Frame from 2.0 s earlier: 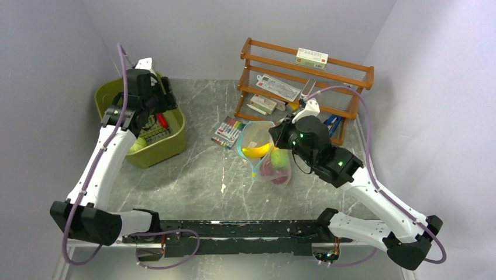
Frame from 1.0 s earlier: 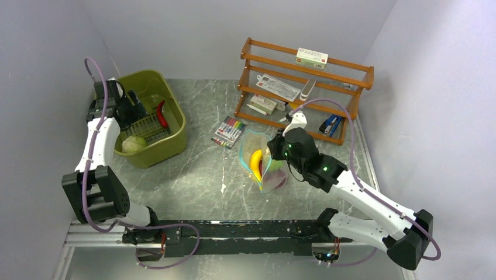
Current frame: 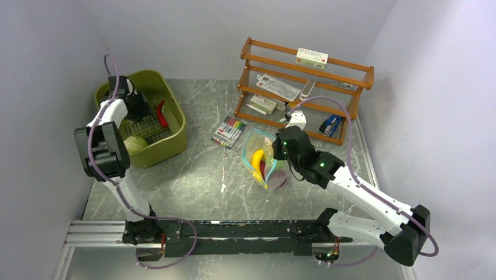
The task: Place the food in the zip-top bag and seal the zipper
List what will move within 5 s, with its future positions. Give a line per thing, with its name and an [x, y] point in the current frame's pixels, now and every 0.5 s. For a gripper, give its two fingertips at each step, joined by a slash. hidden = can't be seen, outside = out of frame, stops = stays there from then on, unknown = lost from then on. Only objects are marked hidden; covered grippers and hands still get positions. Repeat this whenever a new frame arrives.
red chili pepper: [161, 115] [161, 115] [161, 115] [159, 115] [155, 101] [188, 105] [213, 130] [222, 147] [227, 150] [226, 146] [229, 150]
clear zip-top bag with blue zipper: [264, 160] [266, 159] [269, 158] [270, 157] [267, 163] [265, 160] [260, 156] [252, 154] [244, 155] stops
yellow banana: [258, 164] [259, 162] [261, 158] [263, 156] [260, 159] [257, 161] [253, 162] [244, 157] [236, 155] [236, 159] [234, 161]
small green fruit: [278, 163] [277, 162] [274, 160] [276, 161] [274, 162] [275, 163] [271, 161] [263, 159] [255, 159] [256, 162] [253, 163]
purple onion: [277, 178] [278, 178] [280, 177] [281, 176] [280, 177] [278, 178] [274, 178] [264, 176] [254, 176] [254, 179] [251, 181]
dark red food piece: [263, 169] [264, 168] [267, 168] [268, 167] [264, 170] [264, 171] [263, 173] [253, 168] [243, 166] [244, 170] [242, 172]
robot's left gripper: [143, 120]/[153, 115] [157, 116]/[165, 112] [159, 117]/[164, 114] [155, 117]/[159, 115] [152, 103]/[155, 101] [194, 104]/[197, 103] [214, 134]/[216, 134] [224, 149]/[226, 148] [226, 151]/[228, 151] [227, 146]/[230, 145] [225, 142]/[231, 138]
robot's right gripper: [274, 144]/[274, 144] [275, 143]/[276, 143] [279, 142]/[279, 142] [277, 139]/[277, 139] [274, 149]/[275, 149] [263, 143]/[264, 143] [258, 138]/[259, 138] [252, 132]/[252, 132] [248, 134]/[248, 134] [240, 136]/[240, 136] [237, 137]/[238, 137]

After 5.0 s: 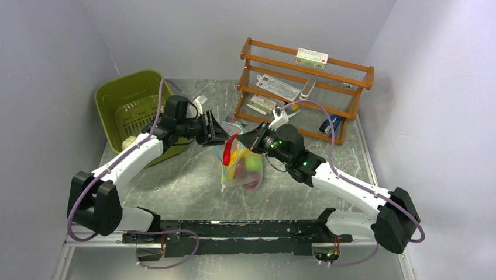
red chili pepper: [229, 150] [236, 158] [241, 160] [255, 157] [264, 162] [266, 162] [266, 166] [267, 166] [267, 164] [266, 163] [262, 157]
green cabbage: [135, 145] hidden hidden hidden [135, 145] [135, 145] [135, 145] [135, 145] [135, 144] [142, 127] [140, 109]
clear zip-top bag with blue zipper: [241, 157] [240, 157] [243, 156] [256, 155] [266, 162] [269, 162] [266, 162] [265, 161] [265, 157] [263, 156] [259, 155]
yellow banana: [234, 161] [232, 161] [236, 161] [248, 157] [259, 164] [259, 165] [258, 166] [258, 166] [258, 163] [257, 162] [254, 160]
small green fruit: [253, 163] [251, 163] [253, 164] [268, 159] [279, 163] [281, 164] [280, 164] [279, 162] [277, 159] [276, 158] [273, 156]
purple onion: [251, 181] [250, 181] [252, 179] [268, 176] [282, 178] [282, 177] [280, 178] [280, 178] [279, 177] [278, 176] [275, 174]
dark red food piece: [242, 172] [242, 174] [245, 175] [261, 171] [269, 175] [270, 174] [269, 175] [270, 176] [270, 175] [269, 174] [265, 172]
robot's left gripper: [225, 142]/[231, 138] [221, 135]/[229, 131] [200, 117]/[217, 114] [165, 114]/[190, 109] [128, 123]/[152, 113] [125, 138]/[146, 126] [122, 147]/[143, 136] [121, 151]/[142, 140] [131, 149]/[140, 144] [134, 127]/[144, 120] [132, 111]/[142, 104]
robot's right gripper: [237, 137]/[238, 137] [240, 136]/[240, 136] [248, 138]/[248, 138] [267, 131]/[267, 131] [268, 150]/[269, 150] [272, 145]/[272, 145] [268, 147]/[268, 147] [266, 145]/[267, 145] [263, 138]/[263, 138] [261, 137]/[261, 137] [260, 132]/[260, 132]

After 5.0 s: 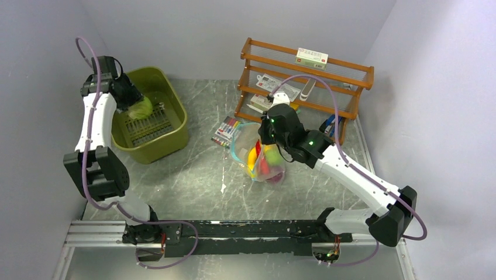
red chili pepper: [261, 157] [249, 159] [246, 162] [244, 162] [242, 162] [241, 164] [241, 167] stops
green cabbage: [139, 108] [165, 108] [189, 119] [210, 136] [223, 147] [226, 150] [228, 152] [230, 152] [231, 153] [232, 155] [232, 163]
clear zip-top bag with blue zipper: [259, 155] [252, 156] [250, 159] [248, 159] [246, 159] [244, 159] [242, 159] stops
yellow banana: [253, 159] [242, 157] [241, 159] [240, 160] [237, 162] stops
small green fruit: [273, 156] [260, 155] [260, 155] [259, 155] [257, 157] [254, 159] stops
purple onion: [274, 174] [265, 171] [263, 172] [262, 173] [260, 175] [258, 177] stops
dark red food piece: [264, 172] [256, 169] [254, 171] [253, 172] [250, 172] [249, 175] stops
robot's left gripper: [132, 108]/[142, 100] [158, 107]/[167, 101] [183, 115]/[190, 113] [205, 132]/[209, 131] [219, 143]/[223, 141] [223, 146]/[228, 144] [223, 149]/[231, 147] [224, 149]/[235, 146] [222, 148]/[236, 144] [221, 147]/[236, 144] [221, 140]/[235, 140]
robot's right gripper: [259, 130]/[260, 130] [256, 134]/[256, 134] [249, 137]/[249, 137] [246, 136]/[247, 137] [245, 134]/[246, 134] [244, 135]/[245, 135] stops

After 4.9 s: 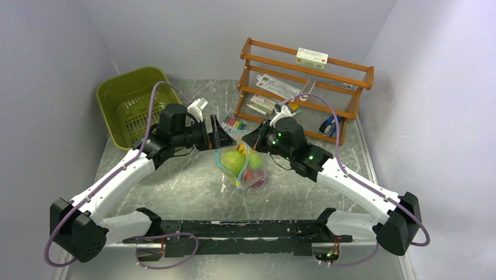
red chili pepper: [245, 168] [245, 166] [243, 179] [242, 178] [242, 176] [242, 176] [242, 176] [241, 176] [240, 176] [242, 176] [236, 184]
green cabbage: [233, 162] [230, 166] [230, 183] [227, 182] [226, 180] [226, 179] [225, 178] [224, 177] [222, 177] [223, 173] [219, 185]
clear zip-top bag with blue zipper: [242, 162] [239, 166] [236, 177] [234, 177] [232, 176] [231, 175] [231, 173] [230, 172] [229, 172] [229, 169] [221, 179]
yellow banana: [237, 163] [236, 164] [230, 175] [229, 174] [228, 172] [228, 172] [228, 171] [227, 171] [226, 171] [228, 172] [229, 185]
small green fruit: [255, 161] [255, 162] [239, 168] [240, 167] [240, 166] [240, 166] [239, 165] [240, 165] [241, 166] [242, 163] [237, 173]
robot's left gripper: [221, 145]/[235, 142] [209, 129]/[222, 144] [211, 142]/[221, 156] [210, 141]/[219, 158] [215, 146]/[220, 155] [216, 155]/[217, 156] [215, 151]/[216, 152] [215, 149]/[216, 150] [215, 149]/[216, 150] [208, 147]/[209, 148] [195, 138]/[204, 153]
robot's right gripper: [244, 137]/[244, 137] [239, 141]/[239, 141] [231, 153]/[232, 153] [227, 153]/[227, 153] [224, 153]/[225, 153] [224, 153]/[227, 152] [234, 181]/[238, 169] [229, 202]/[232, 186] [237, 195]/[241, 183] [242, 185]/[242, 184] [243, 185]/[243, 184]

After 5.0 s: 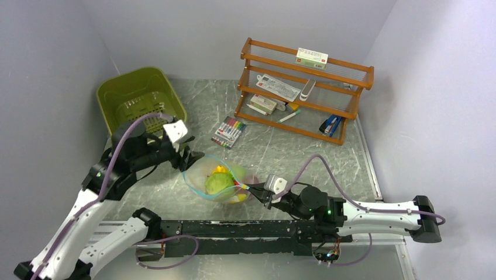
clear zip-top bag with blue zipper: [221, 179] [217, 181] [213, 181] [213, 182] [215, 183] [218, 185] [218, 185] [221, 186] [222, 186] [221, 186] [231, 187]
yellow banana: [229, 186] [234, 190] [233, 190] [233, 190] [235, 191] [236, 194] [237, 194] [239, 193] [239, 193] [238, 192] [241, 199]
small green fruit: [237, 173] [234, 176] [231, 175] [231, 175] [233, 176] [236, 178] [236, 178] [238, 179] [238, 179] [238, 179] [247, 183]
purple onion: [251, 183] [249, 188] [247, 188] [246, 187] [247, 187] [250, 189] [251, 189] [253, 190] [253, 189] [254, 189] [264, 195]
robot's left gripper: [195, 138]/[204, 152] [214, 147]/[214, 172] [223, 154]/[219, 175] [228, 160]/[226, 175] [231, 165]/[231, 167] [232, 171]/[232, 173] [232, 171]/[231, 173] [229, 167]/[229, 170] [226, 168]/[226, 170] [226, 168]/[225, 170] [221, 167]/[220, 169]
robot's right gripper: [243, 185]/[243, 184] [237, 175]/[237, 174] [226, 172]/[227, 172] [227, 169]/[227, 169] [228, 169]/[228, 169] [232, 173]/[234, 167] [232, 173]/[232, 172] [236, 173]/[236, 173] [236, 173]/[237, 170] [227, 169]/[227, 168] [239, 166]/[239, 165]

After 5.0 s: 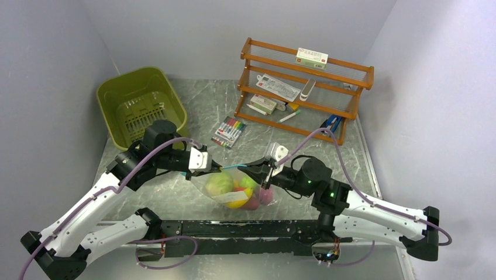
red chili pepper: [239, 190] [244, 188] [252, 184] [261, 177] [264, 172] [262, 171] [256, 174] [250, 176] [247, 175] stops
green cabbage: [219, 185] [222, 183] [230, 179] [240, 173] [245, 167] [248, 164] [248, 163] [249, 162] [246, 156] stops
clear zip-top bag with blue zipper: [231, 187] [235, 183] [243, 178] [255, 171] [259, 166] [261, 163] [262, 164] [263, 164] [261, 162] stops
yellow banana: [241, 199] [244, 196] [252, 192] [263, 185] [268, 178] [268, 175] [264, 175] [260, 174] [256, 166] [255, 161] [255, 161]
small green fruit: [247, 183] [249, 180] [255, 176] [264, 168] [267, 161] hidden hidden hidden hidden hidden hidden
purple onion: [263, 196] [265, 191] [272, 184] [281, 176] [282, 170] [283, 169] [285, 173] [286, 178] [285, 173] stops
dark red food piece: [251, 203] [254, 199] [262, 194] [272, 186] [276, 179] [276, 176] [274, 176] [271, 177] [268, 169] [267, 164] [267, 164]
robot's left gripper: [221, 167]/[221, 169] [214, 167]/[214, 169] [209, 166]/[209, 168] [206, 166]/[206, 168] [214, 162]/[215, 164] [231, 147]/[231, 149] [229, 159]/[229, 160] [222, 144]/[231, 153] [206, 123]/[226, 135] [165, 113]/[193, 113] [151, 117]/[179, 114]
robot's right gripper: [238, 165]/[239, 165] [250, 162]/[251, 161] [263, 155]/[264, 154] [281, 149]/[281, 148] [280, 143]/[281, 143] [295, 140]/[295, 140] [283, 147]/[284, 147] [281, 137]/[283, 136] [267, 124]/[290, 123] [285, 112]/[309, 117] [288, 116]/[311, 122]

